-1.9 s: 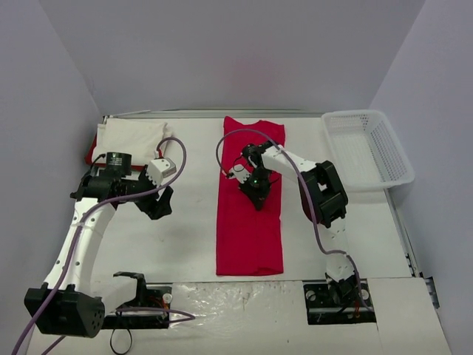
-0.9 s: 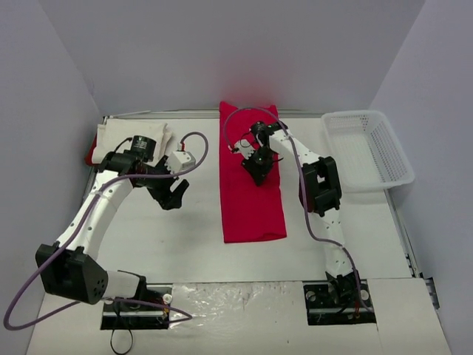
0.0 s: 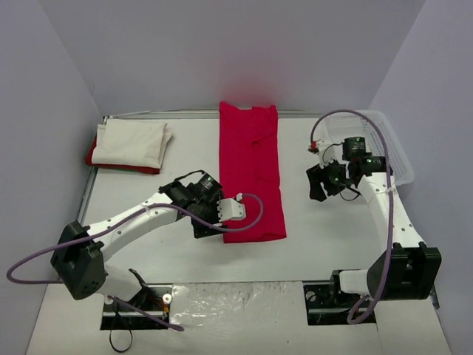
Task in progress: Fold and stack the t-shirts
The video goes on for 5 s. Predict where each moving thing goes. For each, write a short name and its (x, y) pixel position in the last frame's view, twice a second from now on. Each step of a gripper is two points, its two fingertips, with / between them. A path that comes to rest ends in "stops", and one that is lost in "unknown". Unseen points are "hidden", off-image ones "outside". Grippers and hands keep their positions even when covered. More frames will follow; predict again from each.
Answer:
left gripper: (197, 237)/(222, 232) (211, 247)/(240, 245) (219, 251)/(249, 249) (222, 247)/(247, 247) (227, 239)/(237, 239) (221, 234)/(227, 234) (220, 232)/(225, 234) stops
right gripper: (311, 194)/(321, 201) (312, 200)/(323, 205) (313, 199)/(324, 203) (313, 199)/(325, 203) (313, 198)/(325, 203) (317, 196)/(328, 202) (320, 201)/(335, 207) (297, 222)/(318, 226) (267, 239)/(291, 243) (261, 238)/(285, 243) (270, 240)/(277, 242)

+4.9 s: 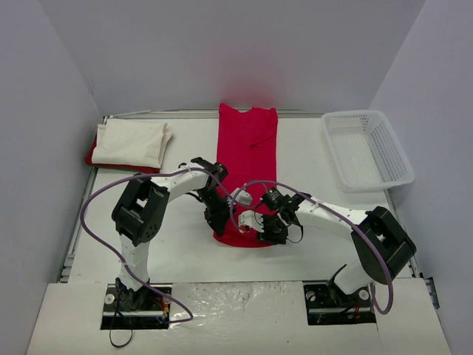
red t-shirt: (247, 177) (248, 180) (250, 177) (254, 179) (255, 175) (255, 172) stops
left gripper: (217, 234)/(222, 235) (215, 234)/(220, 235) (214, 228)/(219, 230) (218, 220)/(223, 222) (219, 206)/(225, 208) (221, 194)/(226, 196) (223, 186)/(228, 188) (224, 178)/(229, 180) (223, 175)/(229, 176) (223, 175)/(230, 173) (219, 189)/(234, 169)
right gripper: (269, 241)/(276, 243) (272, 238)/(279, 239) (279, 231)/(285, 233) (284, 230)/(289, 232) (284, 218)/(289, 220) (284, 204)/(289, 206) (285, 192)/(290, 193) (285, 182)/(290, 184) (281, 177)/(287, 178) (279, 172)/(286, 175) (272, 155)/(287, 168)

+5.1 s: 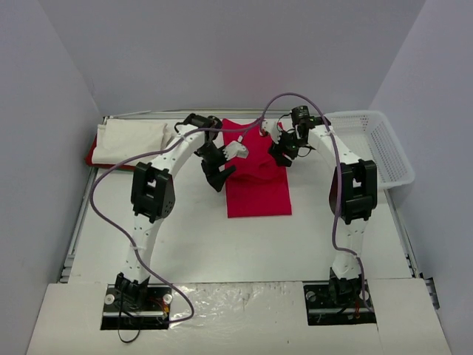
red t-shirt: (256, 169) (256, 169) (256, 169) (256, 169) (256, 169) (256, 169) (256, 169) (256, 169) (254, 171) (252, 177) (251, 180)
left gripper: (219, 192)/(234, 169) (160, 187)/(176, 184) (144, 206)/(162, 206) (145, 207)/(163, 206) (171, 210)/(188, 209) (208, 216)/(233, 209) (225, 221)/(252, 211) (229, 221)/(255, 212) (229, 212)/(237, 210) (227, 219)/(245, 202) (226, 235)/(248, 216)
right gripper: (271, 152)/(287, 166) (264, 181)/(272, 184) (262, 191)/(267, 190) (263, 171)/(268, 172) (271, 160)/(285, 173) (287, 170)/(305, 191) (293, 172)/(311, 196) (295, 174)/(312, 197) (299, 174)/(317, 198) (296, 188)/(316, 208) (295, 191)/(315, 211)

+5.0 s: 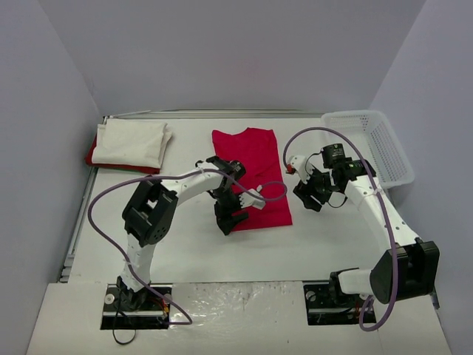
left gripper: (225, 234)/(248, 215) (228, 237)/(249, 218) (230, 236)/(251, 217) (230, 233)/(248, 220) (231, 231)/(238, 227) (224, 224)/(229, 221) (226, 225)/(230, 222) (227, 225)/(231, 222) (225, 225)/(229, 222) (220, 220)/(224, 217) (215, 214)/(219, 211)
right gripper: (295, 192)/(316, 212) (294, 189)/(314, 210) (293, 189)/(312, 210) (293, 191)/(311, 212) (295, 193)/(312, 214) (297, 196)/(315, 216) (277, 217)/(298, 231) (272, 226)/(290, 239) (274, 229)/(283, 235) (276, 219)/(282, 223) (278, 205)/(283, 209)

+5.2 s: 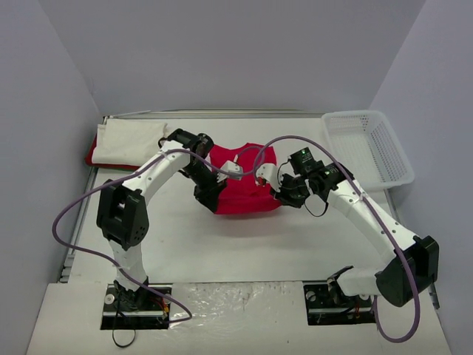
left gripper: (213, 212)/(217, 209) (214, 194)/(218, 192) (212, 183)/(216, 180) (209, 171)/(217, 164) (198, 165)/(214, 152) (166, 170)/(177, 173) (154, 184)/(160, 185) (156, 185)/(162, 186) (173, 179)/(181, 176) (190, 171)/(199, 165) (195, 171)/(203, 163)
right gripper: (278, 200)/(283, 204) (278, 184)/(283, 188) (275, 171)/(280, 175) (267, 158)/(276, 164) (255, 145)/(274, 160) (242, 159)/(266, 173) (205, 193)/(232, 201) (203, 194)/(220, 200) (204, 189)/(211, 192) (199, 189)/(206, 192) (197, 194)/(204, 196)

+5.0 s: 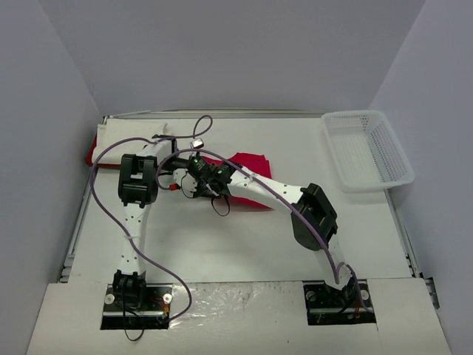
red t-shirt: (236, 181) (236, 186) (236, 186) (233, 188) (221, 173) (198, 160) (176, 149) (163, 142) (157, 136) (141, 137) (139, 145)
left gripper: (195, 171)/(203, 163) (198, 175)/(206, 164) (202, 184)/(209, 176) (204, 184)/(209, 182) (199, 164)/(204, 162) (177, 148)/(182, 147) (157, 135)/(162, 135) (144, 129)/(149, 128) (134, 124)/(140, 123) (114, 125)/(119, 124) (111, 130)/(126, 104)
right gripper: (197, 194)/(204, 196) (197, 202)/(203, 204) (201, 199)/(212, 202) (231, 185)/(259, 194) (276, 186)/(298, 206) (273, 190)/(293, 210) (272, 194)/(289, 214) (270, 197)/(288, 218) (270, 199)/(287, 220) stops

